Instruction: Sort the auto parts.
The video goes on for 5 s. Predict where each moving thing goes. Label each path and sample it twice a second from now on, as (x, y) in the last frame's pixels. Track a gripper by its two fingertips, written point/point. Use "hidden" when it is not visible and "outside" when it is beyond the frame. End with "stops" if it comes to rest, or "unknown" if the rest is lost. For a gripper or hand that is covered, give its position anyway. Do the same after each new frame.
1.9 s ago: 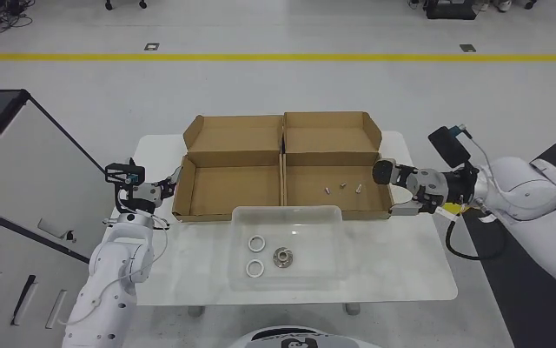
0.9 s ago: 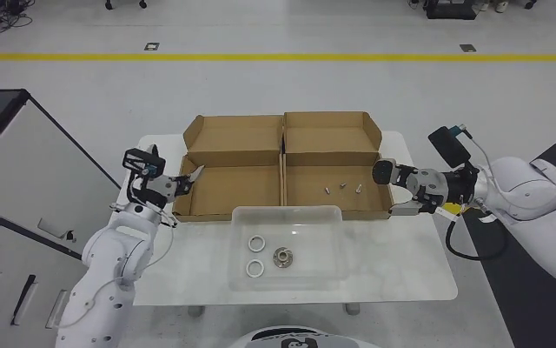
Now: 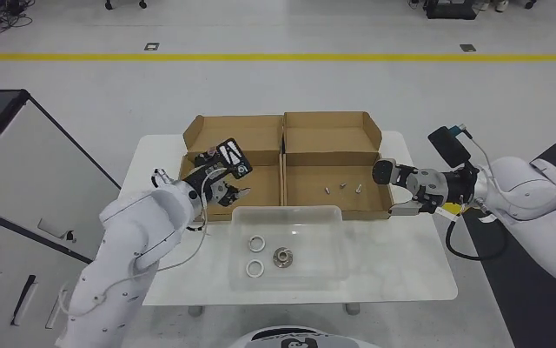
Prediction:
robot's left gripper: (216, 141)/(249, 193) (250, 160)/(270, 216) (265, 184)/(280, 243) (269, 201)/(277, 258) (275, 212)/(282, 267) (282, 220)/(290, 274) (283, 225)/(291, 277) (283, 224)/(291, 276) (277, 226)/(286, 278) (281, 227)/(287, 279) (280, 234)/(285, 273)

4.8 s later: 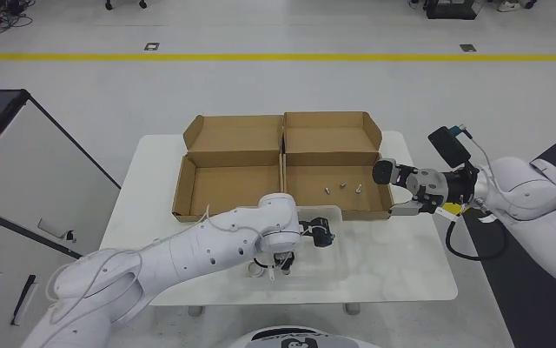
metal flange hub: (282, 258) (282, 258) (282, 258) (282, 258) (282, 258) (283, 258) (284, 257) (289, 253) (294, 249) (292, 235) (288, 216)
robot's left gripper: (280, 229)/(286, 277) (279, 240)/(282, 268) (281, 244)/(283, 269) (281, 244)/(283, 270) (281, 246)/(283, 270) (281, 247)/(283, 271) (284, 254)/(284, 261) (287, 250)/(288, 256) (287, 248)/(287, 255) (302, 229)/(303, 236) (282, 210)/(281, 217)

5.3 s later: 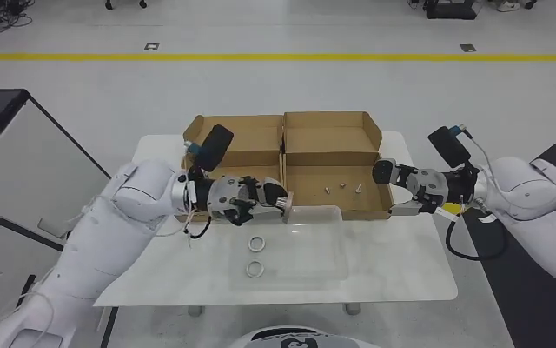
metal flange hub: (287, 205) (288, 211) (286, 208) (225, 197) (173, 159) (157, 129) (244, 159) (196, 141) (222, 146) (240, 158) (203, 144)
robot's left gripper: (287, 199)/(285, 207) (290, 200)/(285, 211) (290, 199)/(284, 210) (237, 186)/(223, 200) (175, 147)/(155, 160) (168, 120)/(150, 131) (248, 150)/(238, 160) (168, 124)/(147, 135) (228, 135)/(214, 144) (234, 146)/(219, 156) (212, 136)/(195, 146)

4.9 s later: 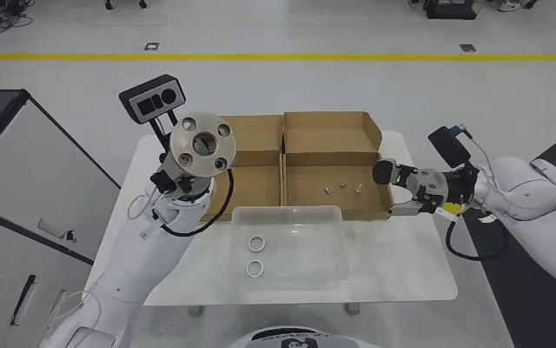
metal flange hub: (203, 144) (203, 144) (272, 121) (275, 128) (265, 140) (258, 150) (264, 148) (261, 161) (259, 173) (257, 178) (258, 177)
robot's left gripper: (212, 136)/(195, 146) (212, 136)/(195, 145) (273, 116)/(265, 122) (274, 124)/(271, 128) (261, 123)/(262, 126) (253, 151)/(256, 153) (259, 146)/(262, 149) (256, 156)/(259, 160) (256, 168)/(258, 172) stops

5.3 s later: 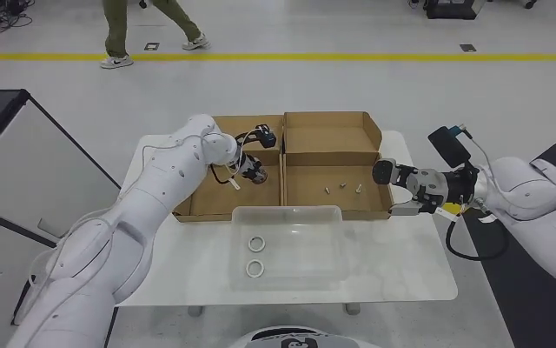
robot's left gripper: (257, 172)/(259, 176) (254, 177)/(257, 181) (251, 178)/(258, 187) (240, 154)/(263, 184) (236, 160)/(255, 203) (251, 185)/(262, 237) (250, 186)/(262, 238) (265, 204)/(267, 260) (273, 212)/(266, 268) (268, 217)/(259, 266) (260, 227)/(257, 253)

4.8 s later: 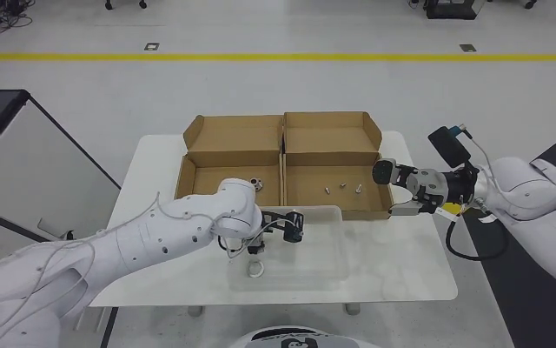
white ring: (256, 244) (257, 244) (259, 245) (263, 248) (263, 249) (263, 248) (264, 245) (272, 237) (284, 219) (283, 187) (275, 163)
robot's left gripper: (264, 226)/(260, 255) (256, 225)/(255, 249) (256, 224)/(256, 247) (266, 231)/(264, 252) (264, 233)/(263, 252) (264, 230)/(263, 250) (265, 238)/(265, 239) (273, 226)/(273, 227) (277, 220)/(277, 221) (283, 181)/(283, 181) (282, 144)/(282, 145)

